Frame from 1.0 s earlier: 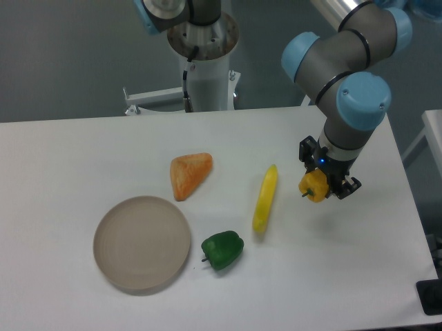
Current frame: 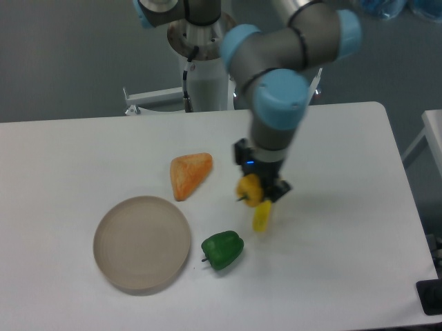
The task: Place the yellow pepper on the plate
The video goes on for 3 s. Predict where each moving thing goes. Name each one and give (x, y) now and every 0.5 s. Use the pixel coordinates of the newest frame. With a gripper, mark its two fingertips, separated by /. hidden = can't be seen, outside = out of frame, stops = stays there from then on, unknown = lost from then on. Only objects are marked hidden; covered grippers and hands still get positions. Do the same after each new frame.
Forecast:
yellow pepper: (250, 189) (176, 209) (133, 235) (129, 259) stops
gripper: (268, 196)/(250, 177) (179, 210)/(160, 193) (149, 229)/(127, 206) (173, 224)/(143, 200) (257, 169)/(227, 143) (320, 158)/(297, 127) (323, 190)/(297, 159)

